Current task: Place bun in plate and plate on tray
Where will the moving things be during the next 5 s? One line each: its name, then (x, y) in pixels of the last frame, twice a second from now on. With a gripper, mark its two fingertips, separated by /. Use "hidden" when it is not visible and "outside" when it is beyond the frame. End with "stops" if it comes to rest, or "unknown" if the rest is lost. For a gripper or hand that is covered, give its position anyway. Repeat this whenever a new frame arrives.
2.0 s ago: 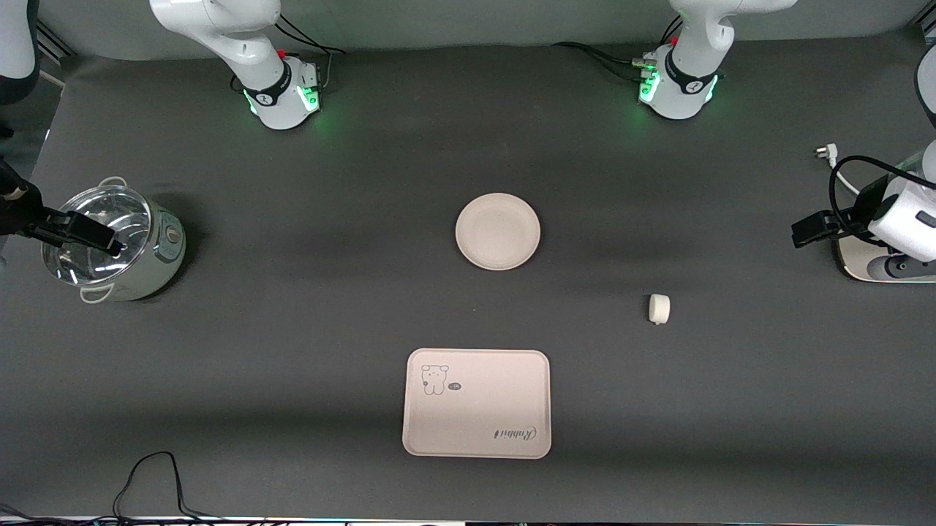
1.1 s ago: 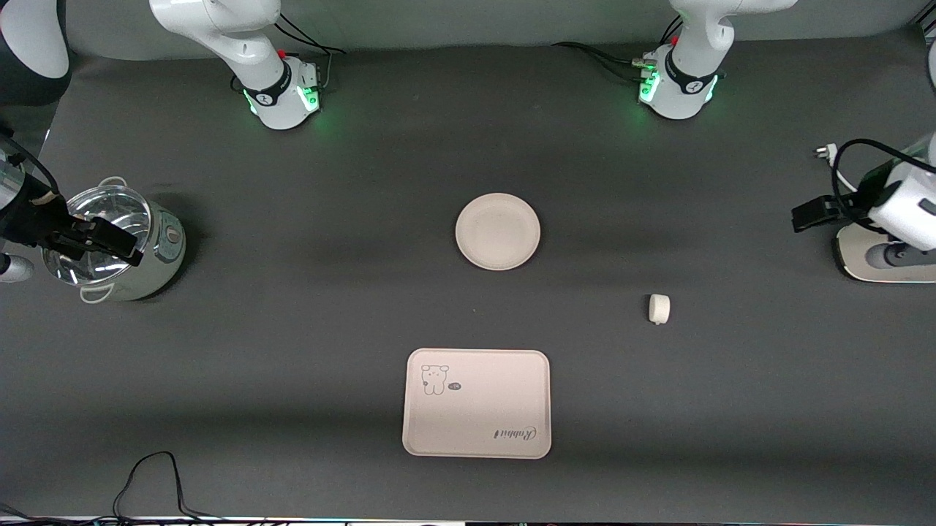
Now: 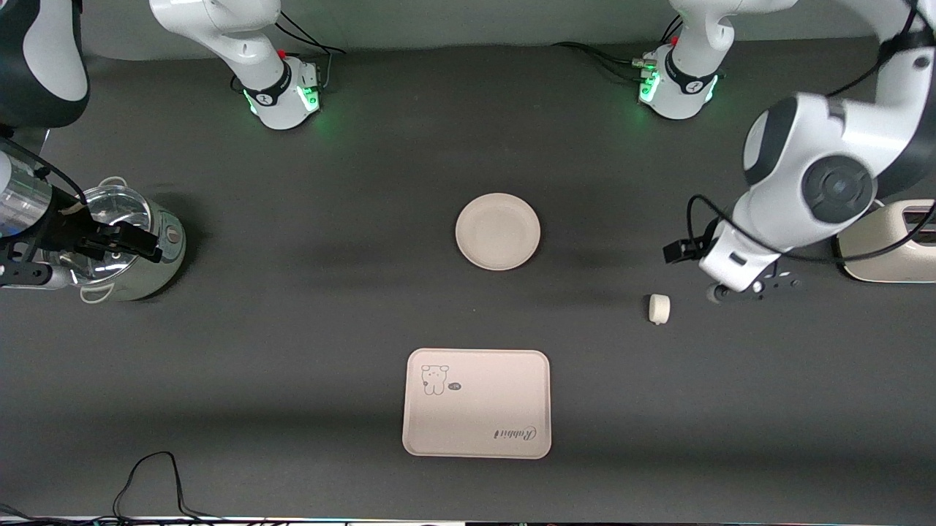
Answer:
small white bun: (660, 308) (660, 308) (660, 308) (660, 308) (660, 308) (667, 278) (675, 245) hidden hidden hidden hidden
robot's left gripper: (675, 257)/(724, 249) (656, 292)/(698, 287) (644, 301)/(683, 297) (640, 303)/(677, 300) (648, 305)/(661, 303) (664, 293)/(669, 292) (682, 236)/(689, 236) (613, 202)/(621, 202) (515, 197)/(521, 197) (494, 215)/(501, 214) (489, 222)/(495, 222)
robot's right gripper: (105, 255)/(157, 257) (126, 263)/(178, 264) (135, 272)/(186, 274) (148, 280)/(198, 282) (148, 284)/(199, 286) (148, 285)/(198, 287) (154, 286)/(203, 289) (173, 291)/(223, 294) (196, 302)/(244, 308) (223, 311)/(269, 316) (243, 317)/(289, 321)

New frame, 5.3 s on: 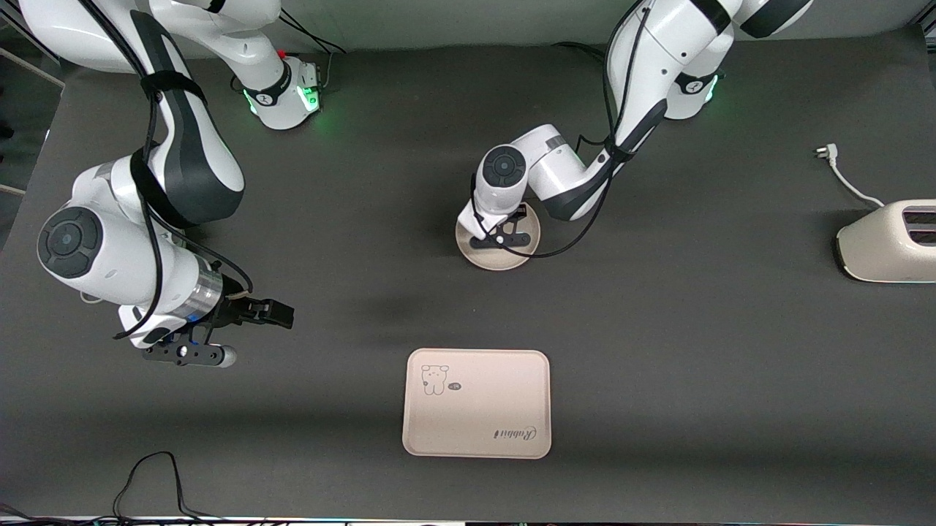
small white bun: hidden hidden hidden hidden hidden (502, 229) (504, 237) (507, 246) (510, 265) (514, 316) (488, 398)
round cream plate: (497, 231) (497, 231) (497, 231) (497, 231) (497, 231) (497, 231) (499, 237) (501, 243) (503, 259) (501, 307) (470, 391)
robot's left gripper: (485, 224)/(499, 223) (474, 225)/(510, 222) (473, 226)/(509, 222) (489, 227)/(528, 222) (593, 240)/(640, 235) (724, 239)/(777, 234) (784, 226)/(843, 219) (788, 228)/(847, 220) (794, 224)/(853, 216) (796, 226)/(856, 218) (811, 221)/(871, 211)
robot's right gripper: (243, 319)/(288, 323) (254, 328)/(299, 332) (283, 325)/(327, 329) (322, 317)/(363, 318) (380, 291)/(419, 289) (421, 268)/(459, 265) (442, 252)/(476, 249) (451, 252)/(468, 251) (462, 258)/(467, 258) (454, 306)/(456, 307) (420, 394)/(423, 394)

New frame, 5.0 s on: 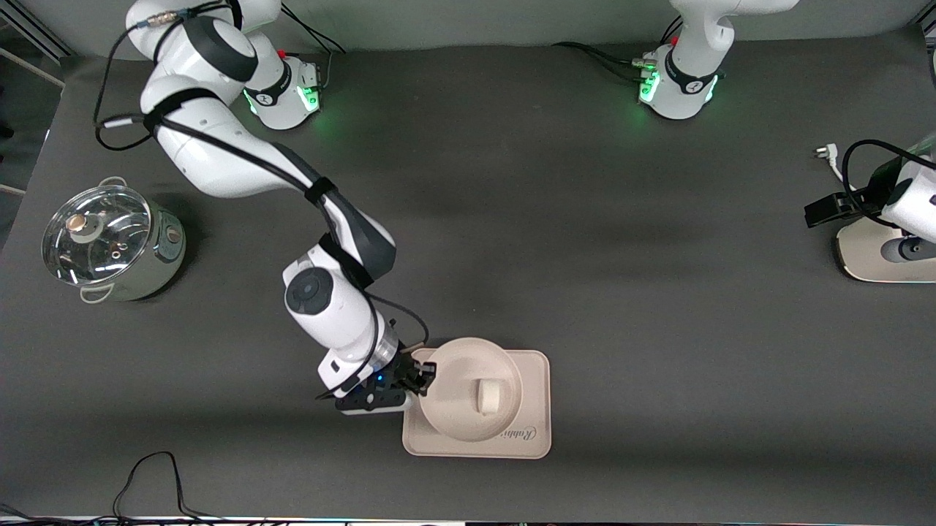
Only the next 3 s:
small white bun: (488, 396) (489, 408) (482, 422) (468, 428) (461, 426) stops
robot's left gripper: (810, 221)/(870, 211) (816, 217)/(877, 206) (831, 216)/(892, 204) stops
robot's right gripper: (422, 390)/(424, 389) (427, 405)/(429, 405) (417, 407)/(441, 405) (347, 401)/(393, 399) (196, 339)/(249, 341) (115, 252)/(163, 260) (111, 237)/(158, 247)

